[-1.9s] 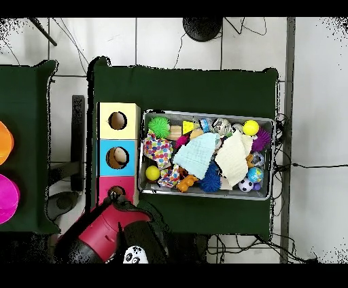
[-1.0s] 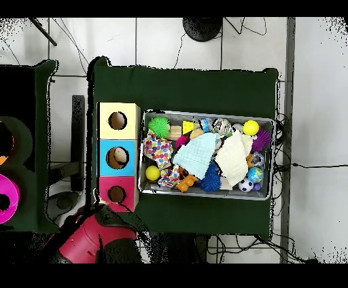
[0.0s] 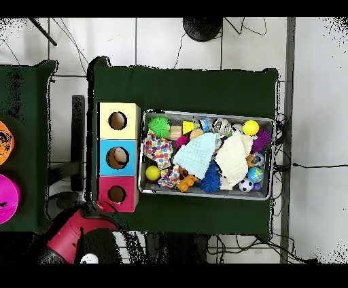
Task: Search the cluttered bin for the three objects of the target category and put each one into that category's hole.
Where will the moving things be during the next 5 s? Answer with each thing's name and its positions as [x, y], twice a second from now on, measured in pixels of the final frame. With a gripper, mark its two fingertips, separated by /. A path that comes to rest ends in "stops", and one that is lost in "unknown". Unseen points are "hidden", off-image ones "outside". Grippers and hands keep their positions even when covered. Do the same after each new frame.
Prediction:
small yellow toy with white loop: [98, 209] hidden hidden hidden [104, 201] [102, 187] [101, 174] [106, 168] [119, 163] [129, 161] [132, 166]
gripper: [98, 213]/[98, 213] [104, 215]/[104, 215] [105, 215]/[105, 215] [105, 215]/[105, 215] [106, 209]/[106, 209] [104, 194]/[104, 194] [101, 179]/[101, 179] [107, 172]/[107, 172] [117, 168]/[117, 168] [131, 163]/[131, 163] [135, 170]/[135, 170]

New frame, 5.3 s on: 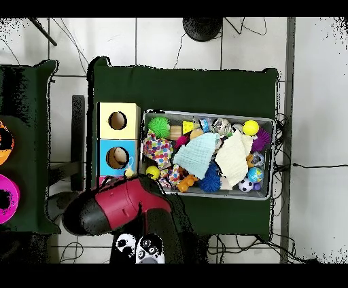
small yellow toy with white loop: [129, 173] [120, 183] [108, 192] [105, 196] [106, 195] [106, 194] [108, 191] [111, 190] [116, 189] hidden hidden
gripper: [132, 177]/[132, 177] [122, 190]/[122, 190] [108, 200]/[108, 200] [107, 200]/[107, 200] [108, 200]/[108, 200] [109, 199]/[109, 199] [114, 196]/[114, 196] [117, 194]/[117, 194] [121, 193]/[121, 193] [124, 192]/[124, 192] [125, 193]/[125, 193]

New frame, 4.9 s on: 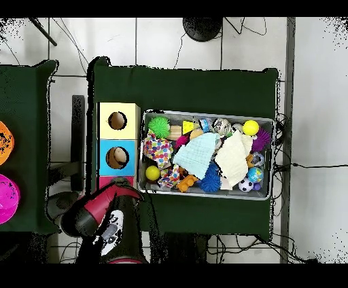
gripper: [125, 193]/[125, 193] [123, 192]/[127, 192] [120, 190]/[127, 191] [120, 190]/[128, 190] [118, 189]/[127, 191] [116, 191]/[125, 193] [113, 191]/[123, 193] [111, 191]/[121, 193] [118, 194]/[118, 194] [117, 194]/[117, 194] [104, 196]/[104, 196]

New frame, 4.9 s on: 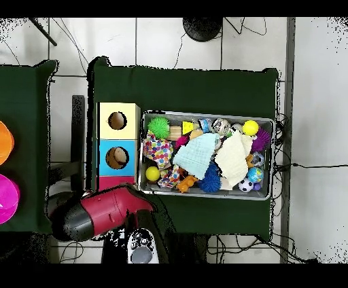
gripper: [107, 196]/[107, 196] [89, 193]/[89, 193] [90, 221]/[90, 221] [90, 229]/[90, 229] [85, 208]/[85, 208] [102, 194]/[102, 194] [118, 184]/[118, 184] [131, 175]/[131, 175] [142, 174]/[142, 174] [153, 174]/[153, 174] [152, 174]/[152, 174]

